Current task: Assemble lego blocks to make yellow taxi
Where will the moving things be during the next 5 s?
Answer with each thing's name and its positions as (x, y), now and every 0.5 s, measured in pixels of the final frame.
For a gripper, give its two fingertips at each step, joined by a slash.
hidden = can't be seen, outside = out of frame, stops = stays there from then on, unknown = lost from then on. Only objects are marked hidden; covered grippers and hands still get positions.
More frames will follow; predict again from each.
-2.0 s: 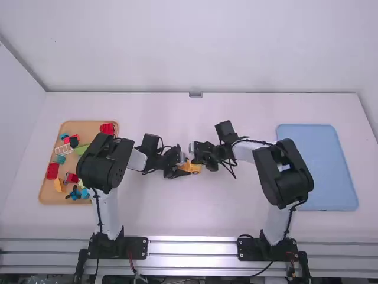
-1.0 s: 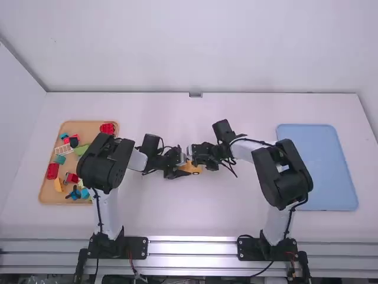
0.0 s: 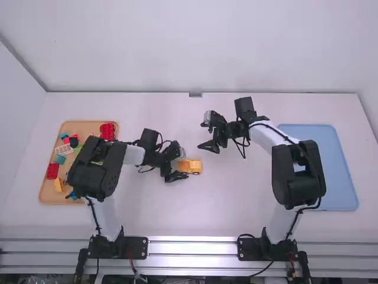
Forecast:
robot's left gripper: (184, 157)/(187, 177) (141, 118)/(154, 136) (65, 131)/(91, 122) (25, 164)/(43, 139) (51, 138)/(73, 123) (97, 133)/(112, 133) (95, 144)/(106, 146) (105, 143)/(113, 145) (105, 149)/(111, 150) (106, 151)/(110, 152) (97, 139)/(101, 139)
robot's right gripper: (198, 146)/(200, 125) (177, 143)/(178, 121) (155, 139)/(159, 116) (153, 140)/(158, 116) (154, 136)/(160, 113) (153, 136)/(160, 113) (153, 136)/(160, 113) (155, 134)/(162, 111) (156, 133)/(164, 110) (156, 133)/(164, 110) (162, 123)/(174, 103)

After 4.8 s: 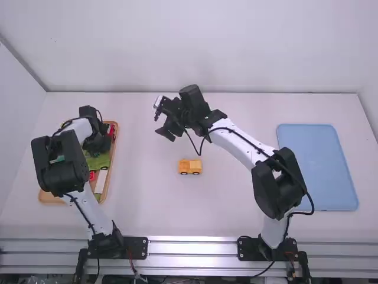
small yellow lego block: hidden hidden hidden (176, 121) (177, 121) (177, 121) (179, 131) (180, 141) (172, 150) (166, 165) (165, 171)
robot's left gripper: (101, 151)/(105, 151) (122, 118)/(126, 120) (161, 122)/(165, 125) (176, 123)/(180, 126) (178, 124)/(181, 127) (176, 123)/(181, 126) (172, 125)/(190, 137) (141, 127)/(159, 134) (96, 132)/(123, 132) (77, 145)/(107, 139) (74, 146)/(105, 139)
robot's right gripper: (157, 130)/(167, 108) (170, 115)/(181, 100) (172, 123)/(180, 112) (175, 125)/(182, 117) (174, 125)/(179, 119) (174, 123)/(177, 120) (187, 125)/(190, 122) (186, 133)/(189, 129) (167, 147)/(169, 142) (161, 168)/(161, 162) (160, 169)/(160, 164)

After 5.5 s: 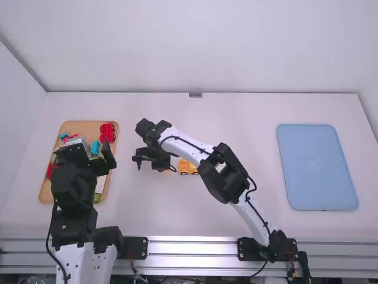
robot's left gripper: (77, 148)/(107, 142) (77, 148)/(107, 141) (86, 140)/(115, 136) (119, 135)/(141, 142) (150, 153)/(155, 171) (161, 156)/(163, 173) (162, 164)/(164, 173) (162, 165)/(165, 169) (160, 165)/(166, 165) (160, 169)/(164, 164) (164, 174)/(166, 153)
robot's right gripper: (160, 169)/(160, 163) (161, 176)/(161, 155) (165, 145)/(172, 125) (192, 126)/(209, 109) (218, 126)/(240, 115) (223, 124)/(244, 114) stops

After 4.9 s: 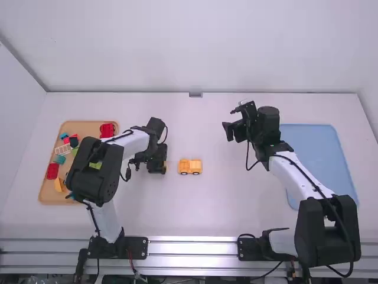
small yellow lego block: (162, 165) (162, 165) (162, 165) (162, 165) (162, 165) (162, 165) (162, 165) (162, 165) (162, 165) (169, 163) (177, 162)
robot's left gripper: (164, 173)/(165, 158) (157, 174)/(164, 154) (143, 127)/(167, 125) (153, 134)/(159, 154) (160, 143)/(157, 164) (163, 152)/(164, 173) (160, 153)/(162, 174) (161, 157)/(163, 171) (162, 163)/(163, 170) (162, 165)/(163, 171) (176, 159)/(176, 165)
robot's right gripper: (223, 123)/(245, 114) (223, 123)/(245, 113) (223, 122)/(245, 113) (223, 122)/(245, 113) (223, 122)/(245, 112) (209, 143)/(219, 122) (207, 158)/(209, 131) (201, 159)/(202, 132) (201, 159)/(202, 132) (206, 156)/(210, 131) (200, 174)/(203, 151)

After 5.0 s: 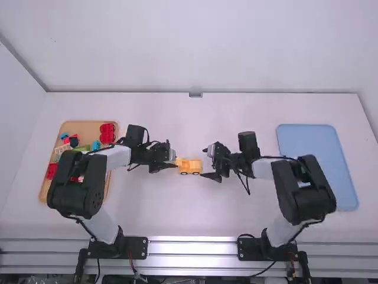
small yellow lego block: (177, 162) (180, 162) (181, 162) (184, 163) stops
robot's left gripper: (176, 159)/(176, 165) (179, 159)/(179, 166) (181, 161)/(181, 167) (185, 163)/(185, 169) (183, 161)/(183, 167) (185, 160)/(185, 166) (185, 160)/(185, 167) (185, 153)/(185, 166) (182, 164)/(182, 164) (183, 162)/(183, 162) (186, 162)/(186, 162)
robot's right gripper: (200, 174)/(203, 151) (193, 176)/(194, 153) (192, 174)/(193, 154) (193, 171)/(194, 160) stops

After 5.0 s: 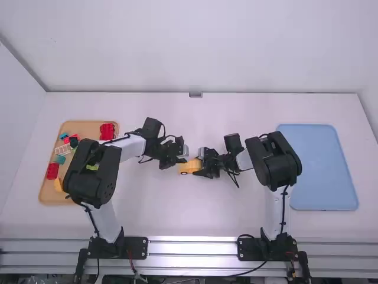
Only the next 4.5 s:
robot's left gripper: (186, 162)/(186, 162) (186, 164)/(186, 164) (183, 148)/(183, 160) (149, 114)/(165, 132) (87, 121)/(116, 119) (56, 151)/(79, 131) (26, 180)/(41, 152) (20, 194)/(33, 166) (44, 196)/(62, 178) (49, 188)/(60, 181)
robot's right gripper: (193, 172)/(194, 160) (194, 172)/(194, 160) (193, 173)/(194, 160) (196, 171)/(200, 151) (195, 151)/(200, 127) (174, 146)/(175, 119) (170, 149)/(172, 122) stops

